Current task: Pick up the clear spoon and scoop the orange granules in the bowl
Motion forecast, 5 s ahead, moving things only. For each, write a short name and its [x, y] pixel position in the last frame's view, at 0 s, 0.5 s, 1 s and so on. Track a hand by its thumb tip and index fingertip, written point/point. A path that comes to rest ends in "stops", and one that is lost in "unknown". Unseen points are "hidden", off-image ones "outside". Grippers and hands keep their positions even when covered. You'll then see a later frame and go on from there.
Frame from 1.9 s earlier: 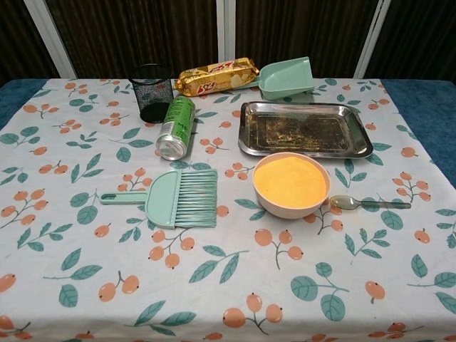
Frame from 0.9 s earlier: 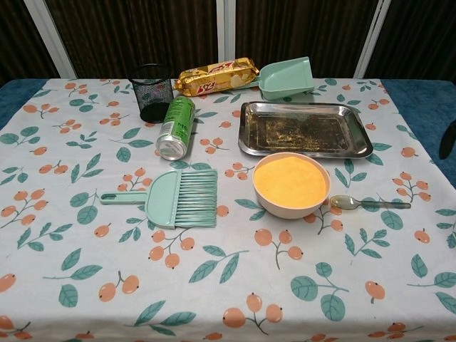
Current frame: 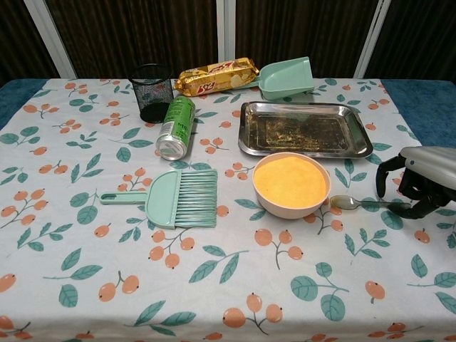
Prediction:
clear plastic spoon: [369, 204] [368, 203] [371, 200] [374, 178] [338, 159] [302, 169] [292, 173] [292, 173] [291, 172] [301, 156] [309, 147]
five-fingered robot hand: [389, 207]/[381, 194] [381, 208]/[373, 198] [383, 203]/[375, 195] [387, 178]/[378, 171] [352, 157]/[343, 151] [319, 166]/[308, 157] [312, 171]/[297, 157] [308, 168]/[299, 160] [307, 167]/[300, 160] [316, 146]/[308, 141] [320, 133]/[311, 129]

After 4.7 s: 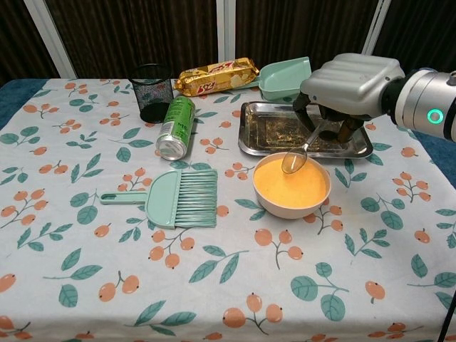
clear plastic spoon: [306, 146] [311, 148] [297, 162] [294, 159] [291, 155] [288, 170] [297, 159] [298, 160] [307, 149] [295, 148] [289, 150]
five-fingered robot hand: [321, 135]/[313, 130] [319, 131]/[309, 129] [308, 147]/[299, 144] [305, 143]/[296, 140] [299, 138]/[289, 135] [296, 156]/[286, 153] [312, 145]/[302, 142] [310, 146]/[301, 142] [318, 132]/[308, 128] [305, 128]/[294, 125] [300, 134]/[288, 129]

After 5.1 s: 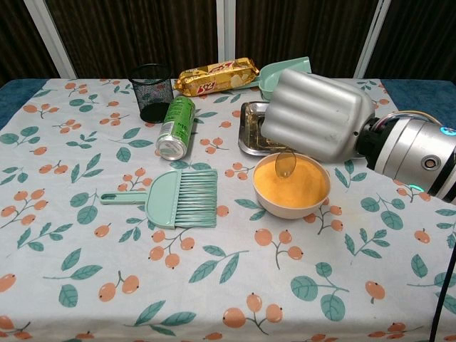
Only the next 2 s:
clear plastic spoon: [289, 150] [298, 130] [313, 105] [316, 119] [316, 120]
five-fingered robot hand: [299, 135]/[288, 130] [312, 113]/[302, 108] [326, 103]/[319, 95] [323, 125]/[315, 110] [328, 115]/[317, 92]

